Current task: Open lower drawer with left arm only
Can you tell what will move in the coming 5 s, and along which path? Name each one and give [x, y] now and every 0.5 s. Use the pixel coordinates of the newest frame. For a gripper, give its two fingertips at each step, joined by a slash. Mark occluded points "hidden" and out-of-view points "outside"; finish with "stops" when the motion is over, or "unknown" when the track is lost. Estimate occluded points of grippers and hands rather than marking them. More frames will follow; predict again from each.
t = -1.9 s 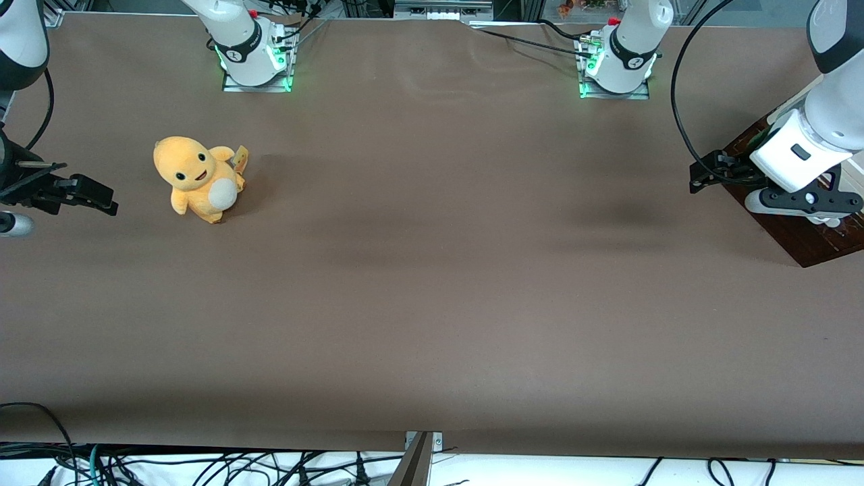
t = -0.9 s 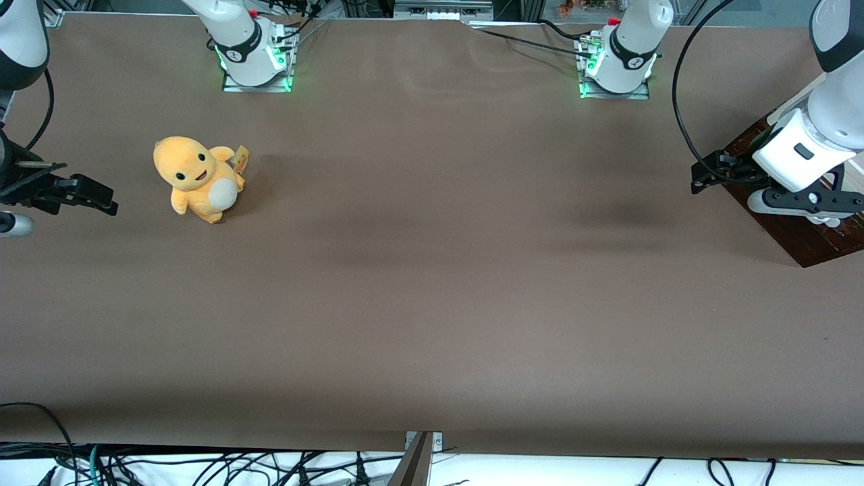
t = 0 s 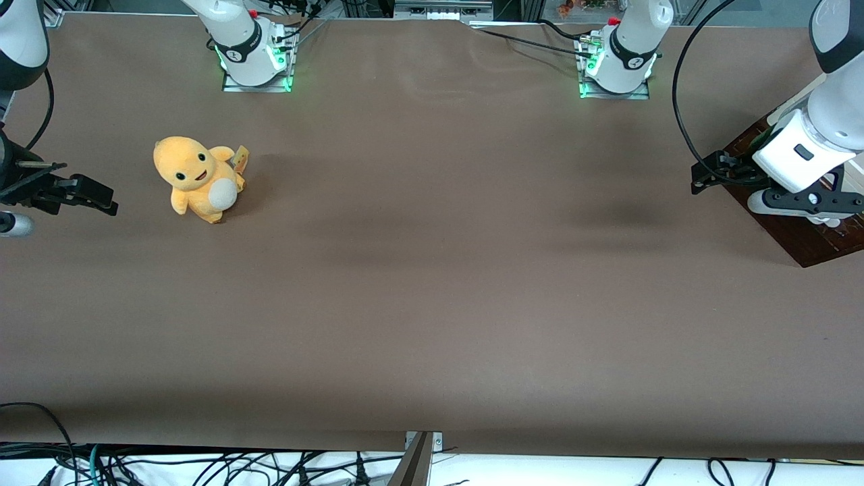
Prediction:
gripper: [694, 190]/[746, 193] [694, 190]/[746, 193] [694, 185]/[746, 188] [699, 184]/[752, 186] [715, 179]/[772, 178] [710, 194]/[766, 191] [696, 193]/[750, 186] [695, 192]/[747, 183] [698, 187]/[744, 174] [711, 189]/[753, 175] [737, 188]/[773, 173]

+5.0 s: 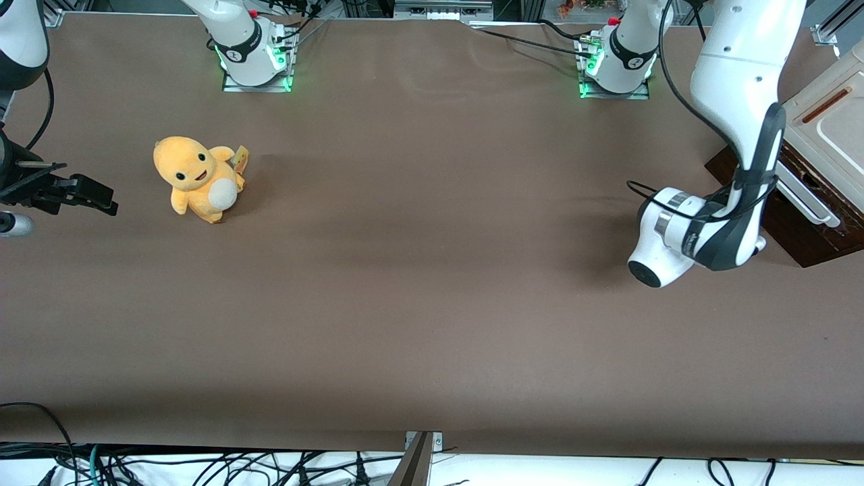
gripper: [734, 187]/[770, 172] [761, 196]/[797, 182] [768, 196]/[799, 184] [775, 192]/[797, 183] [780, 190]/[797, 183] [786, 190]/[794, 186] [786, 189]/[794, 186] [785, 190]/[793, 187] [778, 196]/[785, 193] [770, 203]/[776, 200] [764, 208]/[771, 205]

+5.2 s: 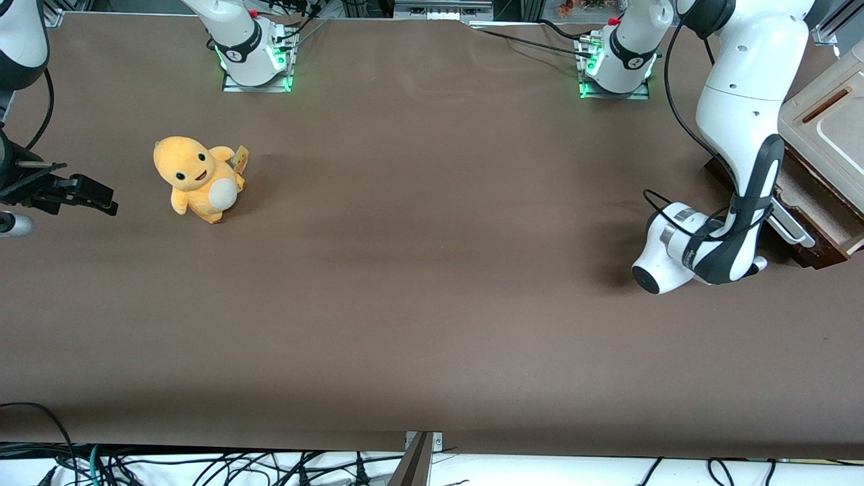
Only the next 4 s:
gripper: [763, 208]/[770, 205] [763, 208]/[770, 205] [757, 210]/[771, 204] [745, 215]/[777, 201] [738, 220]/[776, 209] [697, 215]/[743, 206] [656, 212]/[707, 204] [660, 214]/[710, 216] [688, 191]/[741, 193]

